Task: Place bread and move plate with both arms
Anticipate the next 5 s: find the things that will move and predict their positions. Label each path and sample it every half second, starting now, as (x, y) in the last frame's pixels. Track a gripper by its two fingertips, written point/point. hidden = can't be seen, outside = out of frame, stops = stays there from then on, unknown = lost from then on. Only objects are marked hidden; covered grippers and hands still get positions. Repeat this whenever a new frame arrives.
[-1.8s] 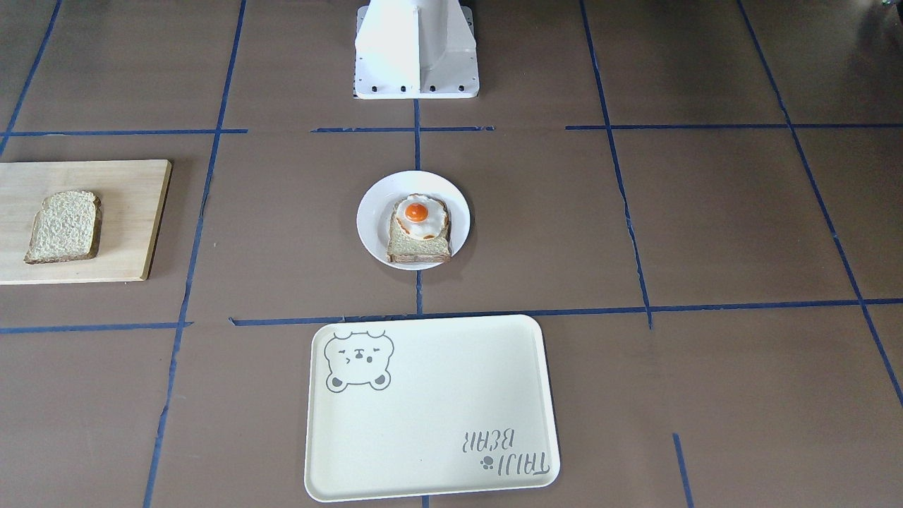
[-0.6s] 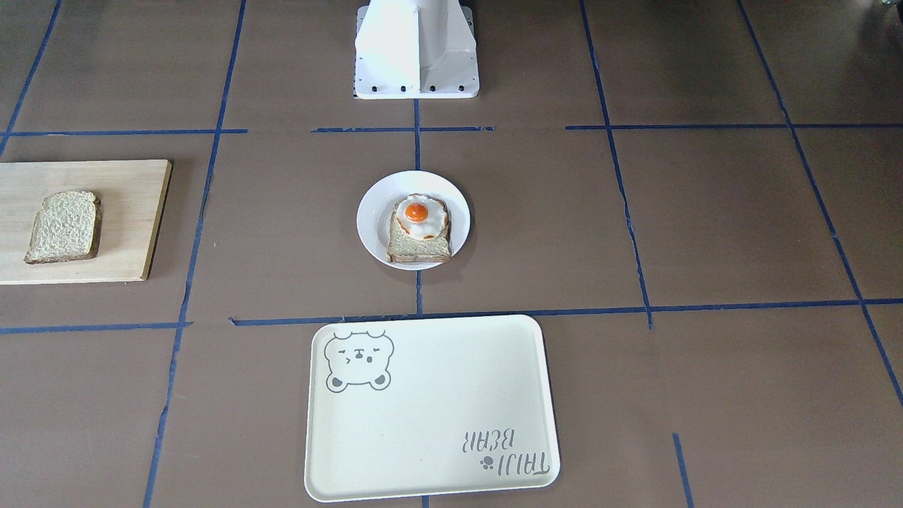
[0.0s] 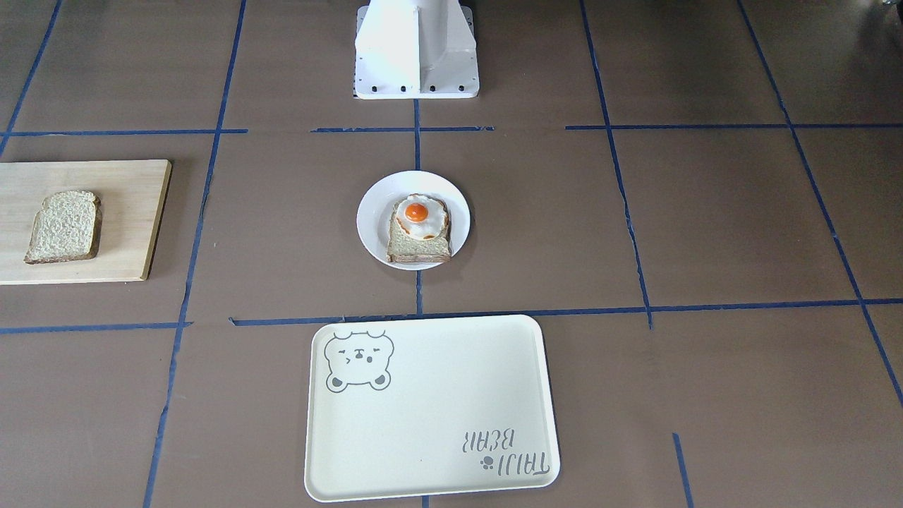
robot's left gripper: outside outside outside outside outside/(898, 162) outside/(860, 174) (895, 181)/(852, 178) stops
robot's right gripper: outside outside outside outside outside outside (38, 227)/outside (48, 229)/(7, 229) (46, 230)/(20, 230) (48, 229)/(29, 230) (46, 230)/(35, 230)

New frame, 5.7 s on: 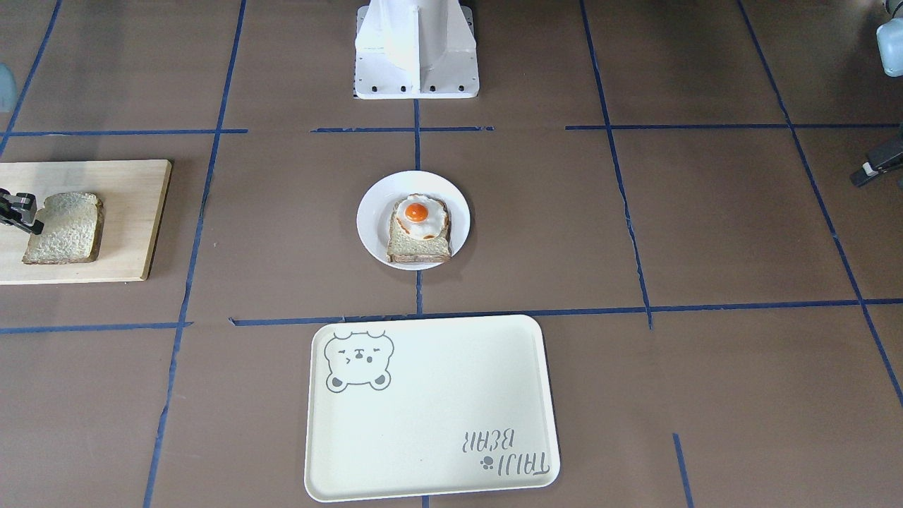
plain bread slice: (65, 229) (87, 241) (178, 233) (310, 213) (426, 195) (421, 201) (416, 207) stops
robot's left gripper: (896, 186)/(853, 182) (896, 186)/(853, 183) (897, 186)/(853, 183) (895, 186)/(852, 183) (895, 185)/(852, 183) (892, 185)/(850, 183) (881, 188)/(838, 184) (797, 205)/(756, 200) (704, 214)/(668, 211) (594, 210)/(568, 205) (512, 189)/(492, 184)
robot's right gripper: (39, 228)/(37, 229) (43, 230)/(41, 230) (162, 222)/(161, 222) (357, 195)/(355, 195) (404, 186)/(403, 186) (394, 198)/(392, 198) (396, 204)/(385, 207) (370, 224)/(331, 226) (294, 224)/(238, 223) (194, 218)/(125, 224) (112, 207)/(40, 221)

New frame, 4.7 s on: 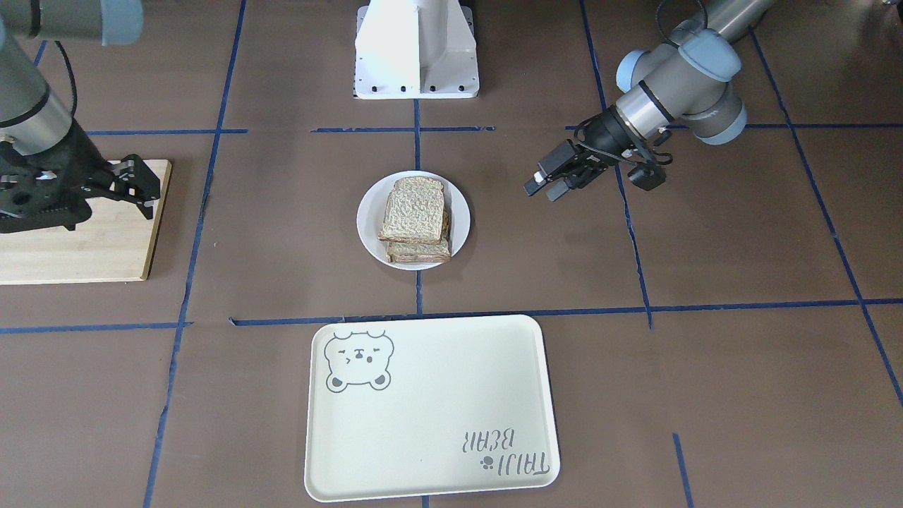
plain bread slice: (413, 210) (413, 210) (413, 210) (413, 210) (413, 210) (406, 211) (397, 225) (403, 293) (408, 361) (438, 410) (448, 427)
round white plate: (413, 220) (413, 220) (413, 220) (413, 220) (413, 220) (409, 219) (404, 229) (408, 292) (412, 355) (445, 403) (457, 420)
bread slice with egg topping: (419, 231) (419, 231) (419, 231) (419, 231) (419, 231) (414, 230) (410, 241) (421, 304) (431, 368) (462, 412) (473, 428)
fried egg: hidden hidden hidden hidden hidden hidden hidden hidden (422, 354) (451, 400) (461, 417)
robot's left gripper: (554, 200)/(532, 194) (491, 190)/(472, 186) (475, 201)/(461, 200) (469, 205)/(456, 204) (459, 208)/(448, 207) (452, 205)/(445, 204) (438, 194)/(437, 194) (428, 216)/(426, 217) (433, 296)/(433, 297) (467, 362)/(467, 364) (465, 363)/(465, 364)
robot's right gripper: (151, 214)/(80, 224) (102, 206)/(31, 220) (100, 205)/(29, 220) (100, 205)/(29, 220) (98, 205)/(28, 219) (95, 206)/(24, 219) (68, 207)/outside (2, 201)/outside outside outside outside

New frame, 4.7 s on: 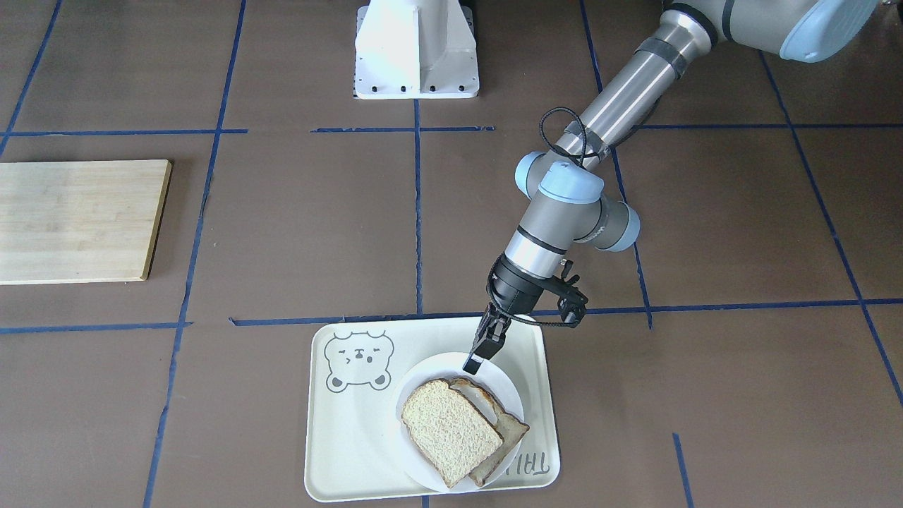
robot's left gripper: (469, 366)/(469, 368) (462, 355)/(461, 359) (511, 311)/(493, 332) (649, 275)/(612, 292) (838, 261)/(787, 268) outside outside outside outside stops

